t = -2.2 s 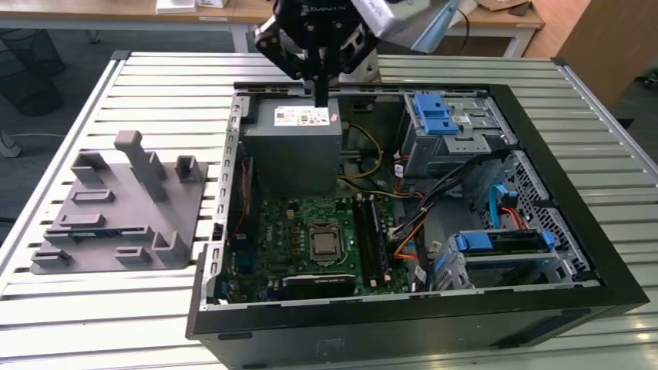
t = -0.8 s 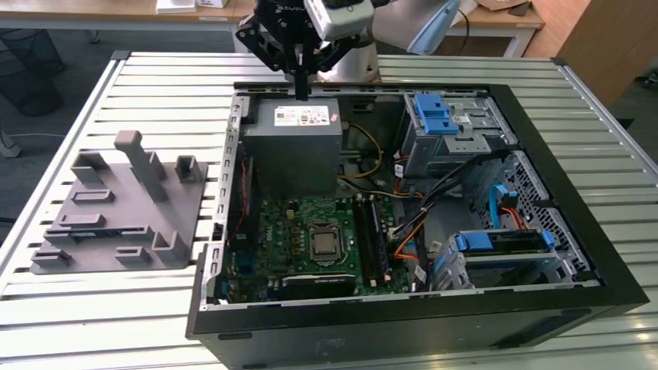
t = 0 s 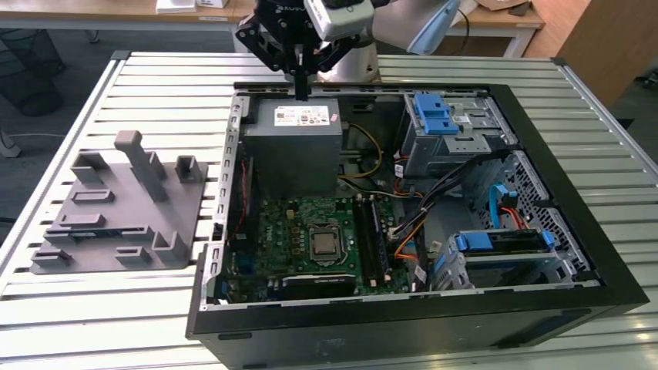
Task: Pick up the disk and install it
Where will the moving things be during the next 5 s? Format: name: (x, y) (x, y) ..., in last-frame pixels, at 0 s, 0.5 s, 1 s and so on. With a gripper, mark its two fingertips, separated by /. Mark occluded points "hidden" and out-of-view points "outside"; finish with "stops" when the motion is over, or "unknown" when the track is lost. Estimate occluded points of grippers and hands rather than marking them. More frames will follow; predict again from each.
gripper: (303, 98)/(303, 98) (303, 99)/(302, 99) (303, 98)/(303, 98) (303, 98)/(303, 98) (303, 98)/(303, 98) (310, 98)/(310, 98) (311, 98)/(311, 98) (311, 98)/(311, 98) (315, 98)/(315, 98) (323, 97)/(323, 97) (324, 98)/(324, 97)

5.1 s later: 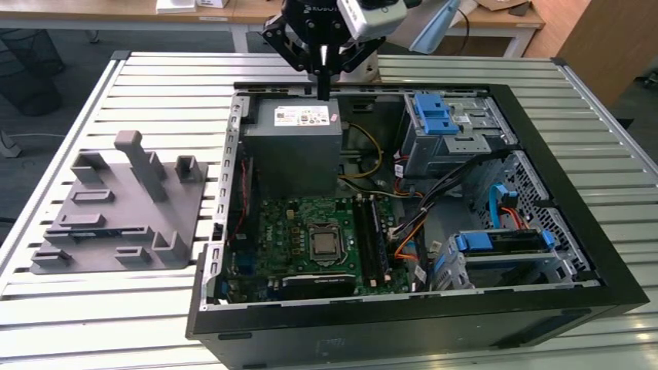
gripper: (324, 97)/(324, 97) (325, 97)/(324, 97) (332, 97)/(331, 97) (345, 97)/(345, 97) (357, 97)/(357, 97) (358, 97)/(357, 97) (359, 97)/(358, 97) stops

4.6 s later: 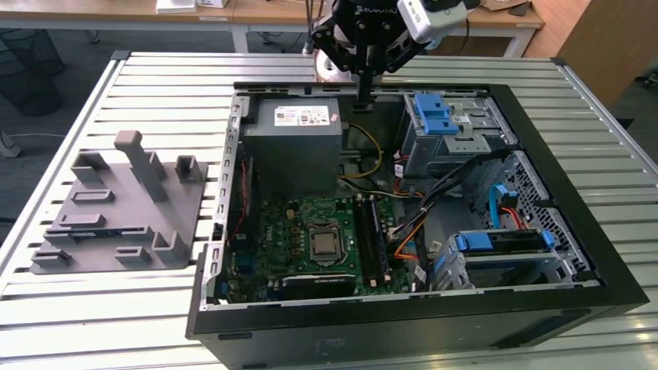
gripper: (363, 97)/(363, 97) (364, 97)/(363, 97) (364, 98)/(363, 98) (365, 102)/(364, 102) (366, 110)/(366, 110) (370, 117)/(369, 117) (383, 118)/(383, 117) (397, 118)/(397, 118) (407, 119)/(407, 119) (410, 123)/(409, 123) (413, 135)/(413, 135)

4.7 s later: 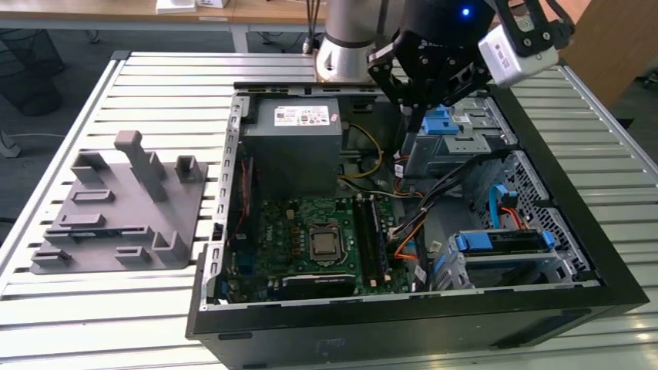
gripper: (411, 127)/(410, 127) (415, 140)/(414, 140) (420, 150)/(419, 150) (434, 151)/(433, 151) (448, 152)/(447, 152) (460, 154)/(459, 154) stops

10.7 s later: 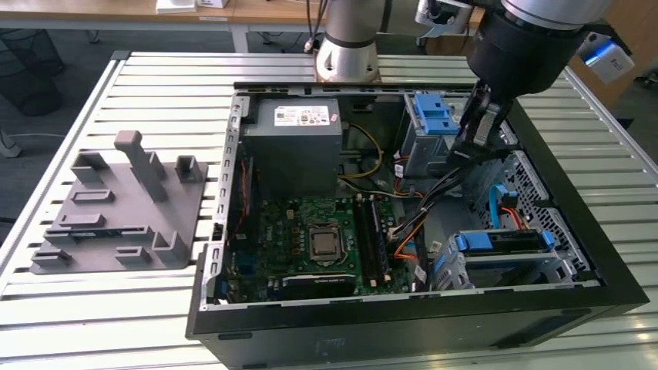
gripper: (455, 162)/(455, 162) (454, 163)/(454, 163) (454, 163)/(454, 163) (455, 163)/(455, 163) (463, 162)/(462, 162) (468, 165)/(468, 165) (473, 161)/(473, 162) (478, 164)/(478, 165) (484, 172)/(484, 173) stops

